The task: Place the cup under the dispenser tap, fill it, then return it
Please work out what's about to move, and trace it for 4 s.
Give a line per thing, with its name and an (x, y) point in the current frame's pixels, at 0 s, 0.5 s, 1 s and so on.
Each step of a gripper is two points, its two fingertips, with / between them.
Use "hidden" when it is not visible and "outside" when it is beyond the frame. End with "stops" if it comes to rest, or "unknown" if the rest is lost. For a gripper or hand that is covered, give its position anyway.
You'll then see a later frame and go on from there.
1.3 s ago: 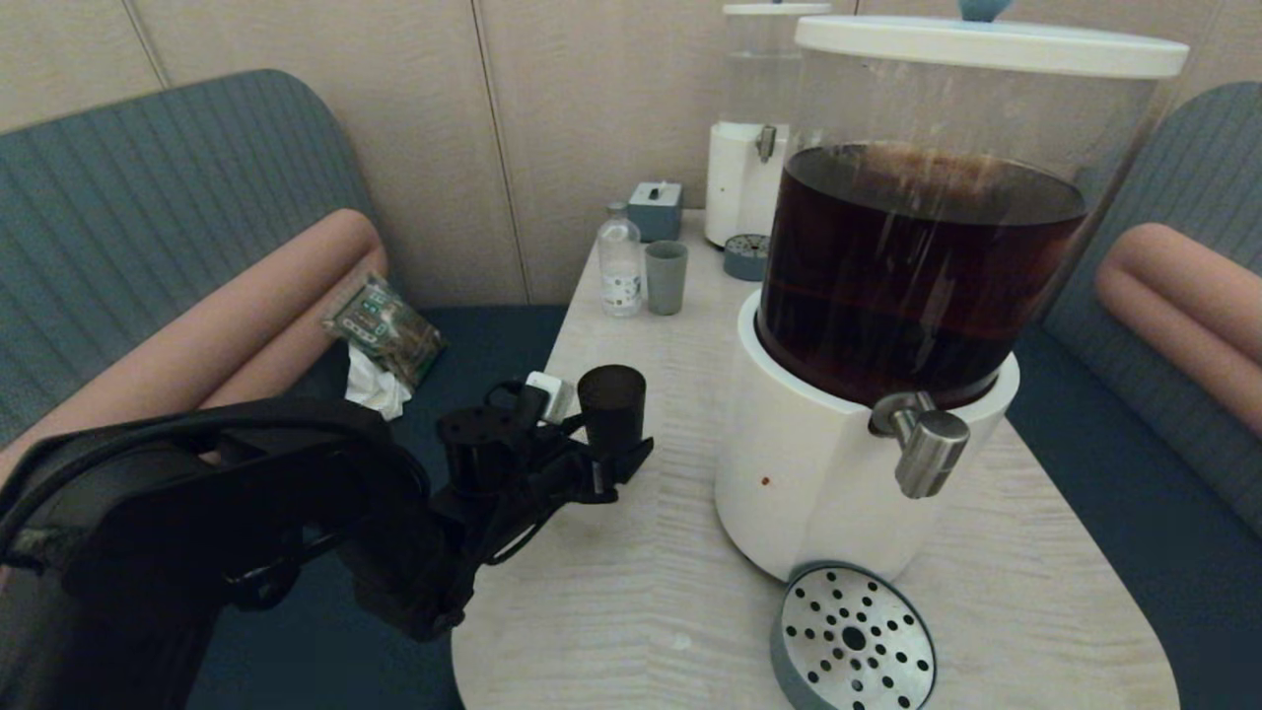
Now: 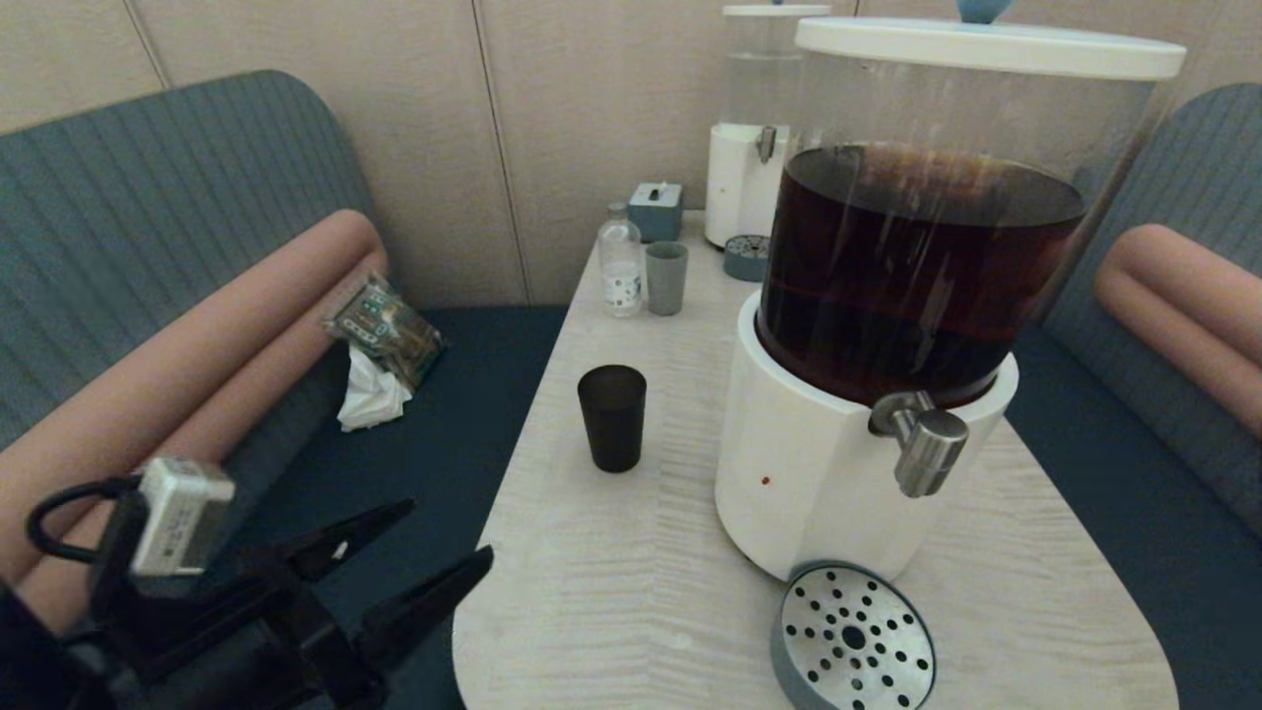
robot's left gripper: (406, 499)/(482, 545) (287, 445)/(291, 446) outside outside outside outside outside stops

